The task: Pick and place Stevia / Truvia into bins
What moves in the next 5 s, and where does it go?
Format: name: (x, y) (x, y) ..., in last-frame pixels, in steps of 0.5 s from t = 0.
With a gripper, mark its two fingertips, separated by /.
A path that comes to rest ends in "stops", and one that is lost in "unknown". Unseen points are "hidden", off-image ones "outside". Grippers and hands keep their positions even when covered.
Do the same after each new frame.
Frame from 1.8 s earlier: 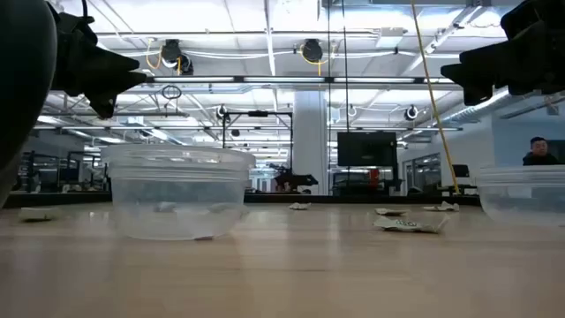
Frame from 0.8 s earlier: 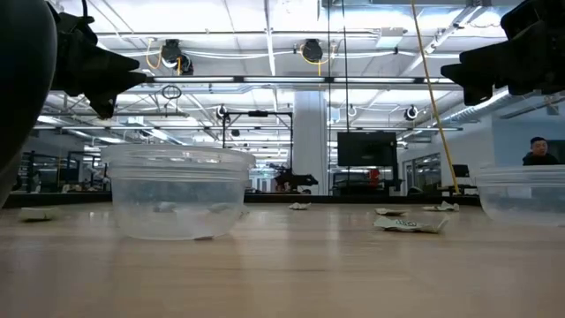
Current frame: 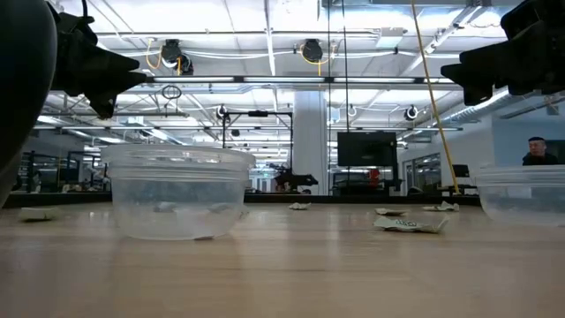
robot's left gripper: (145, 76)/(138, 64) (145, 76)/(138, 64) (145, 76)/(138, 64) (145, 76)/(138, 64) (145, 76)/(138, 64) (145, 76)/(138, 64) (145, 77)/(138, 63) (150, 86)/(148, 74) (151, 88)/(152, 77) (165, 83)/(169, 76) (182, 113)/(188, 109)
robot's right gripper: (461, 62)/(444, 73) (461, 62)/(444, 73) (461, 62)/(444, 73) (460, 62)/(444, 73) (461, 62)/(444, 73) (461, 61)/(444, 72) (460, 55)/(444, 72) (448, 80)/(439, 94) (425, 125)/(430, 126) (412, 147)/(418, 146) (440, 190)/(449, 189)

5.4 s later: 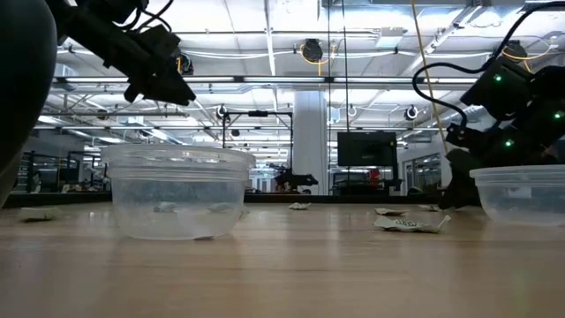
crumpled sweetener packet: (438, 208) (425, 193) (463, 118) (540, 179) (539, 209) (547, 210) stops
crumpled sweetener packet: (166, 208) (166, 208) (166, 208) (166, 208) (166, 208) (166, 208) (166, 208) (166, 208) (173, 179) (176, 127) (173, 130)
robot's left gripper: (190, 102)/(196, 97) (195, 94)/(200, 89) (194, 94)/(200, 89) (191, 100)/(197, 95) (187, 107)/(192, 103) (177, 146)/(183, 142) (163, 197)/(166, 196) (164, 202)/(165, 202) (166, 207)/(166, 207) (192, 83)/(192, 82) (185, 143)/(184, 142)
robot's right gripper: (444, 204)/(453, 204) (427, 184)/(427, 184) (460, 119)/(460, 119) (523, 167)/(523, 167) (522, 181)/(522, 179) (496, 158)/(497, 160) (425, 108)/(425, 108) (419, 107)/(419, 107) (410, 97)/(409, 97) (362, 66)/(364, 66) (353, 84)/(356, 84)

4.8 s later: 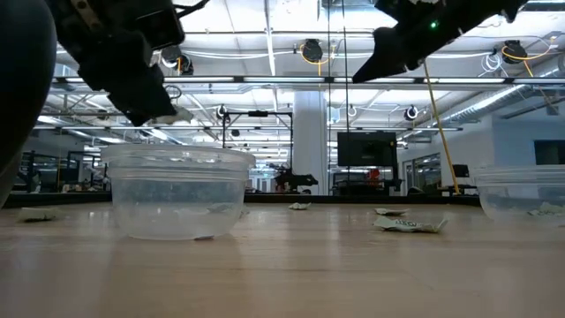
crumpled sweetener packet: (172, 116) (174, 152) (177, 188) (178, 217) stops
crumpled sweetener packet: (300, 206) (300, 206) (300, 206) (300, 206) (300, 206) (303, 203) (318, 187) (333, 171) (404, 155) (510, 165) (527, 199)
robot's left gripper: (178, 117)/(177, 116) (196, 166)/(195, 165) (199, 169)/(195, 167) (198, 81)/(185, 73) (160, 42)/(158, 39) (156, 65)/(154, 65) (154, 77)/(153, 77) stops
robot's right gripper: (357, 79)/(360, 78) (349, 85)/(351, 85) (351, 92)/(353, 93) (350, 91)/(352, 91) (326, 116)/(326, 116) (307, 175)/(309, 176) (301, 209)/(304, 206) (314, 201)/(315, 201) (392, 134)/(392, 134) (510, 155)/(510, 155) (526, 181)/(526, 183)

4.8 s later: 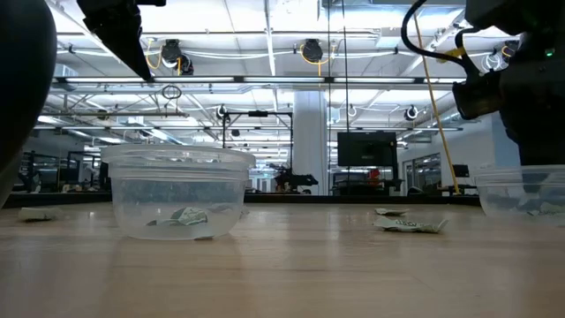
crumpled sweetener packet: (530, 196) (522, 203) (516, 209) stops
crumpled sweetener packet: (391, 212) (391, 212) (391, 212) (391, 212) (388, 213) (385, 213) (401, 201) (441, 173) (480, 144) (500, 167) (519, 191)
robot's left gripper: (150, 79)/(150, 78) (151, 79)/(150, 78) (162, 73)/(162, 71) stops
robot's right gripper: (530, 183)/(530, 183) (514, 174)/(513, 178) (469, 115)/(468, 122) (396, 173)/(397, 174) (384, 193)/(385, 192) (377, 200)/(377, 201) (385, 211)/(385, 209) (381, 203)/(381, 203) (464, 143)/(464, 143) (512, 178)/(512, 179) (503, 150)/(502, 156)

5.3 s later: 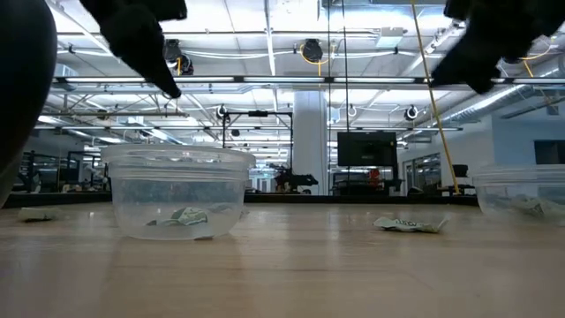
crumpled sweetener packet: (228, 210) (231, 210) (234, 210) (217, 175) (182, 101) (186, 162) (165, 214) stops
crumpled sweetener packet: (40, 214) (40, 214) (40, 214) (40, 214) (40, 214) (40, 214) (40, 214) (40, 214) (44, 214) (47, 215) (53, 215)
robot's left gripper: (180, 96)/(180, 95) (226, 164)/(227, 164) (225, 209)/(225, 212) (227, 179)/(227, 179) (178, 116)/(178, 116) (191, 149)/(188, 148) (191, 91)/(181, 80) (93, 144)/(83, 139) (50, 216)/(41, 215) (56, 211)/(47, 208) (49, 226)/(39, 225)
robot's right gripper: (434, 76)/(432, 84) (385, 55)/(387, 58) (385, 85)/(387, 86) (384, 87)/(387, 88) (380, 78)/(382, 79) (373, 59)/(376, 60) (369, 40)/(372, 42) (365, 41)/(368, 42) (345, 67)/(349, 69) stops

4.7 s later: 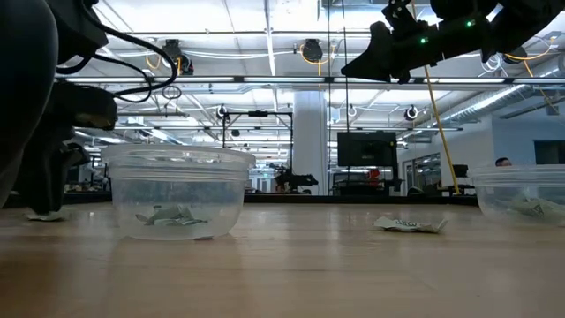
crumpled sweetener packet: (543, 210) (543, 210) (543, 210) (543, 210) (543, 210) (543, 210) (543, 210) (543, 210) (529, 210) (494, 208) (480, 208)
crumpled sweetener packet: (517, 209) (517, 209) (517, 209) (517, 209) (517, 209) (517, 209) (517, 209) (517, 209) (504, 209) (472, 208) (459, 208)
crumpled sweetener packet: (531, 205) (531, 205) (531, 205) (531, 205) (531, 205) (531, 205) (531, 205) (531, 205) (518, 205) (487, 204) (475, 204)
crumpled sweetener packet: (49, 215) (56, 215) (121, 207) (187, 200) stops
clear plastic tub: (531, 195) (531, 195) (531, 195) (531, 195) (531, 195) (531, 195) (531, 195) (531, 195) (517, 195) (485, 195) (471, 194)
robot's left gripper: (54, 216)/(44, 214) (55, 213)/(53, 213) (174, 93)/(173, 92) (201, 164)/(195, 160) (216, 110)/(210, 105) (222, 93)/(217, 93) (230, 104)/(227, 106) (237, 108)/(235, 110) (241, 108)/(239, 109) stops
robot's right gripper: (345, 71)/(349, 73) (345, 70)/(348, 72) (345, 65)/(348, 68) (345, 67)/(348, 69) (339, 52)/(340, 56) (354, 10)/(353, 14) (457, 54)/(444, 74) outside outside outside outside

